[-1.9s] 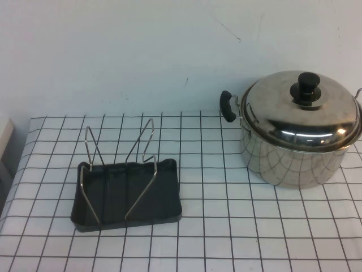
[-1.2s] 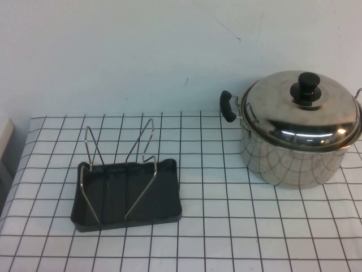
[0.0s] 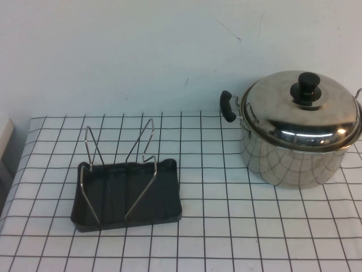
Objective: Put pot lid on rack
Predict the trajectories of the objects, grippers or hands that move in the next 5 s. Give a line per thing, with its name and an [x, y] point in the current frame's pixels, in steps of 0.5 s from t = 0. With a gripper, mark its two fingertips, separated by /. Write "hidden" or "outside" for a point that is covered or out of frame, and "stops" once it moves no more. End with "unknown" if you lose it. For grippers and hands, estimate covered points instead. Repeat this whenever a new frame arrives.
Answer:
steel pot lid with black knob: [302, 109] [302, 109] [302, 109] [302, 109] [302, 109] [302, 109] [301, 109] [301, 107] [304, 52] [230, 91] [155, 131]
robot's left gripper: outside outside outside outside outside outside outside outside outside [90, 168]/[68, 151] [97, 162]/[89, 157]
robot's right gripper: outside outside outside outside [330, 88]/[350, 78] [292, 69]/[327, 58] [286, 88]/[305, 82] [290, 81]/[308, 75] [303, 16]/[323, 8] [191, 89]/[196, 64] [146, 114]/[153, 85]

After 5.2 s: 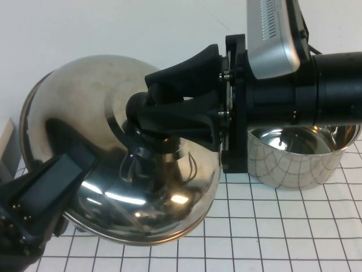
steel pot lid with black knob: [120, 150] [125, 142] [132, 108] [129, 119] [125, 121] [131, 138] [123, 152] stops
robot's left gripper: [92, 159]/[89, 158] [101, 134]/[102, 132] [149, 108]/[151, 108] [149, 118]/[152, 117] [141, 115]/[143, 115] [145, 132]/[148, 132] [143, 146]/[145, 146] [130, 148]/[158, 148] [121, 147]/[149, 144] [102, 142]/[129, 136] [75, 101]/[82, 101]
robot's right gripper: [142, 115]/[149, 88] [174, 64]/[196, 16] [293, 57]/[294, 49] [318, 129]/[318, 129] [318, 125]/[318, 124] [311, 145]/[311, 145] [310, 134]/[310, 134] [309, 137]/[309, 137] stops

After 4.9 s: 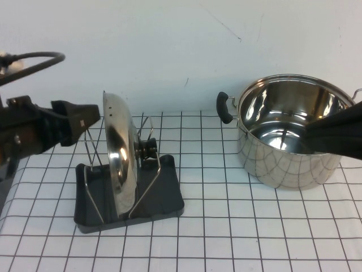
robot's left gripper: [77, 113]/[95, 111] [54, 77]/[55, 77] [80, 135]/[80, 135] [63, 131]/[63, 131] [63, 131]/[63, 131] [89, 145]/[89, 146] [28, 23]/[28, 23] outside outside outside outside
robot's right gripper: [308, 135]/[308, 135] outside outside outside outside outside outside stops

